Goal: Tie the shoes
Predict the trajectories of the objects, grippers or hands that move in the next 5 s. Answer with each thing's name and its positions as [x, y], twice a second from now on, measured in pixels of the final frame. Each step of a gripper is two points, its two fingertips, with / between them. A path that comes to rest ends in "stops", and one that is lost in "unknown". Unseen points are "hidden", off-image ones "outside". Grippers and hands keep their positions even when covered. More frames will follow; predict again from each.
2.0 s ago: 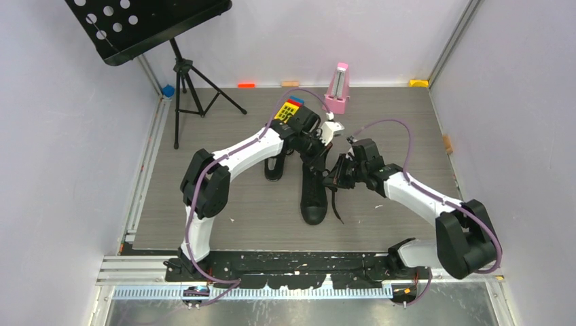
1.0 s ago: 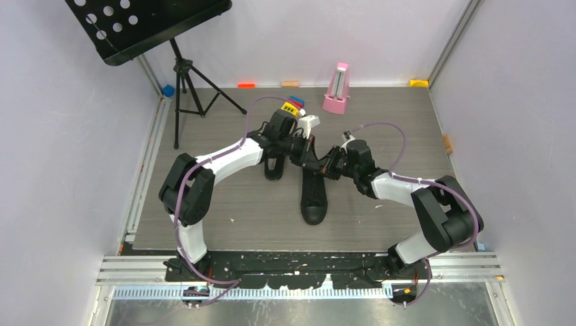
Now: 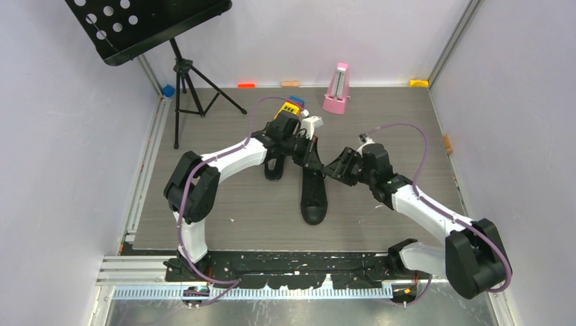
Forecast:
robot's left gripper: [323, 168]/[323, 168] [326, 176]/[334, 182] [298, 142]/[314, 151] [307, 161]/[317, 163] [309, 166]/[316, 167] [312, 167]/[312, 167] [308, 165]/[308, 165] [308, 165]/[309, 165] [290, 175]/[290, 175] [264, 182]/[264, 182] [254, 175]/[254, 175]
robot's right gripper: [323, 170]/[330, 174] [340, 165]/[349, 171] [345, 162]/[354, 167] [346, 165]/[356, 170] [344, 168]/[355, 174] [338, 160]/[347, 170] [332, 167]/[339, 178] [330, 172]/[330, 172] [353, 166]/[353, 166] [372, 171]/[372, 171] [389, 172]/[389, 172]

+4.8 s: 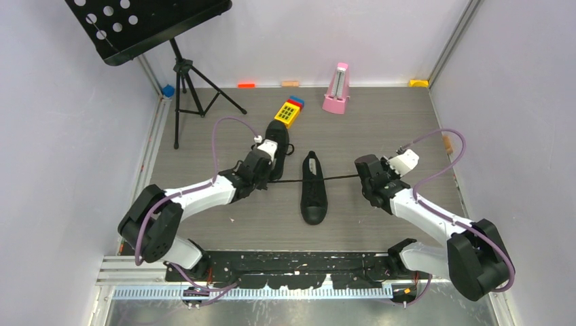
robot's left gripper: [262, 177]/[262, 177] [247, 171]/[247, 171] [264, 182]/[264, 182] [279, 184]/[290, 193] [293, 171]/[303, 180] [292, 182]/[298, 187] [291, 189]/[292, 189] [280, 174]/[280, 174] [290, 171]/[290, 172] [297, 167]/[297, 167] [299, 166]/[299, 166]
robot's right gripper: [385, 171]/[385, 171] [389, 175]/[389, 175] [383, 173]/[383, 173] [361, 177]/[374, 183] [345, 182]/[360, 185] [343, 178]/[359, 180] [336, 184]/[349, 185] [328, 198]/[338, 200] [317, 189]/[326, 189] [302, 172]/[309, 170] [298, 167]/[302, 166]

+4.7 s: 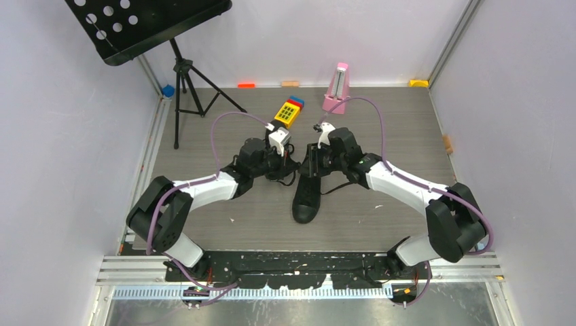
robot's left gripper: [299, 165]/[299, 166] [298, 165]/[299, 166] [304, 165]/[305, 165] [293, 166]/[305, 175] [300, 156]/[314, 169] [309, 163]/[311, 165] [310, 165]/[310, 166] [312, 171]/[312, 172] stops
robot's right gripper: [299, 171]/[306, 169] [299, 167]/[300, 167] [309, 164]/[309, 164] [311, 161]/[311, 161] [308, 161]/[308, 161] [309, 160]/[309, 160] [312, 161]/[312, 161] [315, 167]/[315, 167] [318, 169]/[318, 169] [319, 177]/[332, 177] [318, 191]/[329, 189]

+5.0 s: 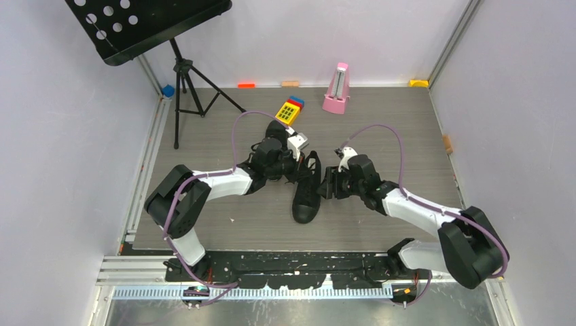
robot's right gripper: [318, 191]/[329, 189] [317, 186]/[317, 186] [330, 185]/[330, 185] [328, 177]/[328, 177] [315, 168]/[315, 168] [310, 162]/[314, 162] [320, 178]/[333, 177] [325, 193]/[336, 192] [317, 190]/[325, 194] [327, 182]/[327, 182] [316, 156]/[316, 156]

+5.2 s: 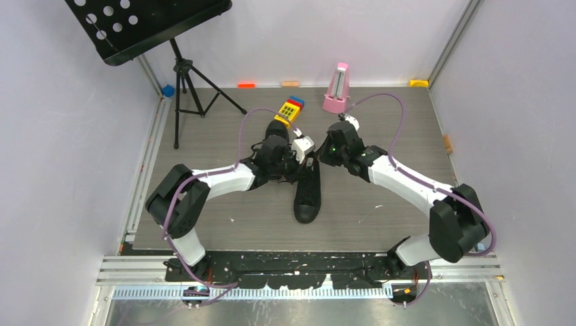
robot's right gripper: [317, 155]/[317, 155] [313, 156]/[313, 156] [316, 165]/[316, 165] [320, 169]/[332, 173] [326, 164]/[343, 166] [310, 169]/[321, 161] [312, 176]/[319, 167] [311, 176]/[316, 170] [312, 172]/[312, 171] [310, 167]/[310, 167] [310, 166]/[310, 166]

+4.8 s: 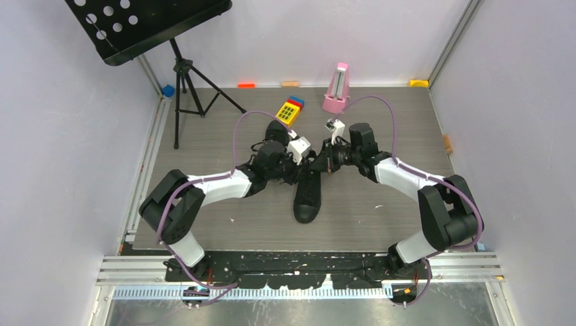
robot's left gripper: [302, 168]/[306, 173] [296, 170]/[298, 171] [305, 181]/[305, 181] [309, 176]/[309, 176] [309, 171]/[311, 172] [313, 171]/[316, 173] [311, 170]/[311, 170] [306, 171]/[307, 172] [311, 170]/[313, 171] stops

